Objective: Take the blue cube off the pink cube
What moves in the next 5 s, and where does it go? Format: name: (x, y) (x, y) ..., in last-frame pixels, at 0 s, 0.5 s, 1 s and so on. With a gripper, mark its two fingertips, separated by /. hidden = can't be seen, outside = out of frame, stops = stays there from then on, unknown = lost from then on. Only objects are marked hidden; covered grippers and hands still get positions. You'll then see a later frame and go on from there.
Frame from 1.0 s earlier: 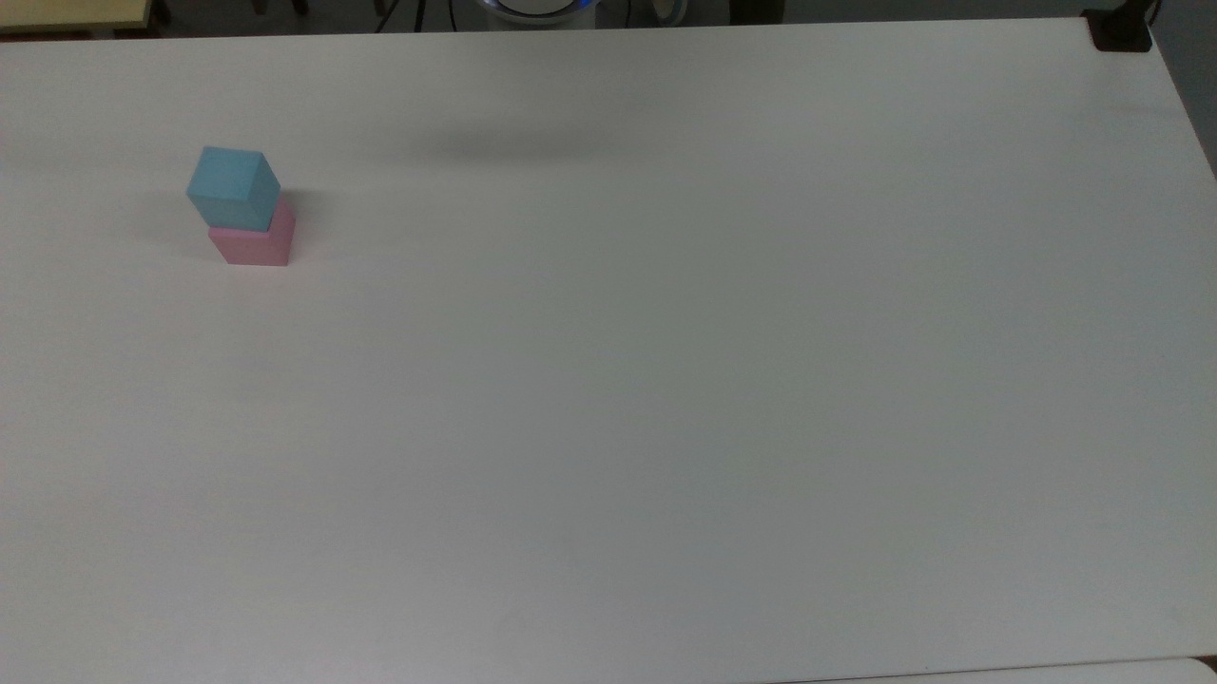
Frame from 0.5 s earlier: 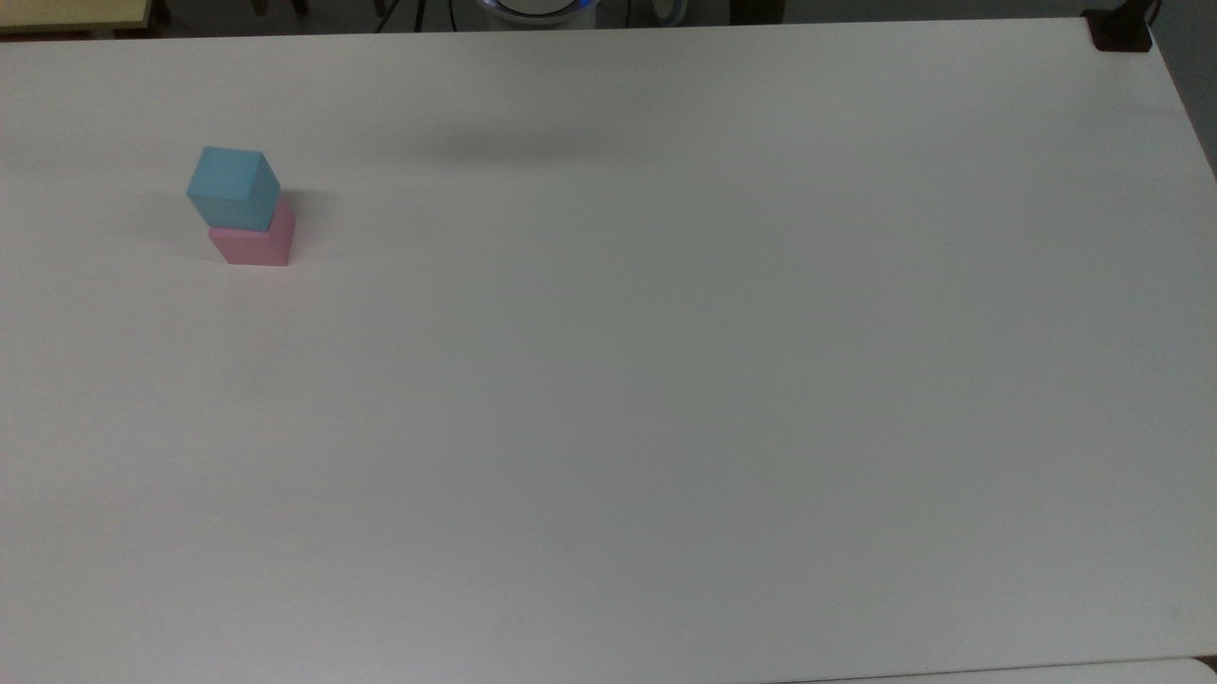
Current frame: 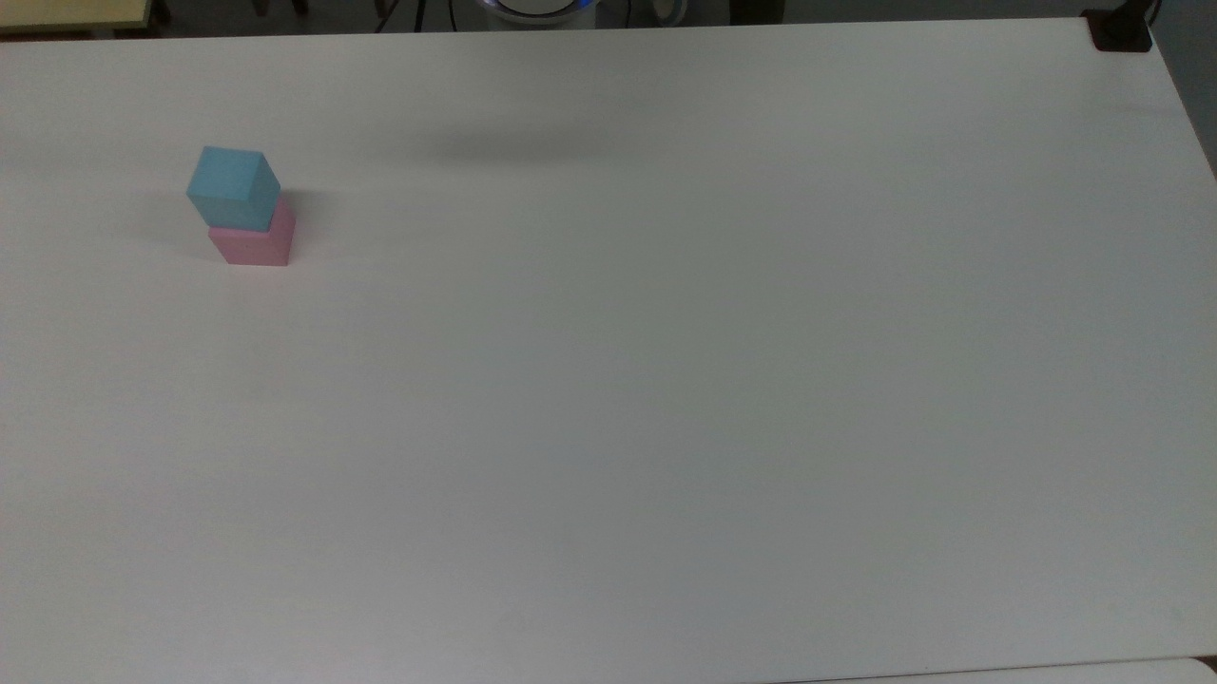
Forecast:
blue cube: (234, 188) (234, 188) (234, 188) (234, 188) (236, 190) (227, 190) (171, 142) (115, 101) (139, 124) stops
gripper: (269, 14)/(378, 19) (228, 2)/(336, 11) (105, 24)/(209, 26) (141, 115)/(228, 128) (198, 174)/(279, 189) (202, 186)/(256, 196) (116, 111)/(172, 117) (87, 100)/(141, 102) (104, 123)/(172, 124) (79, 78)/(163, 83) outside

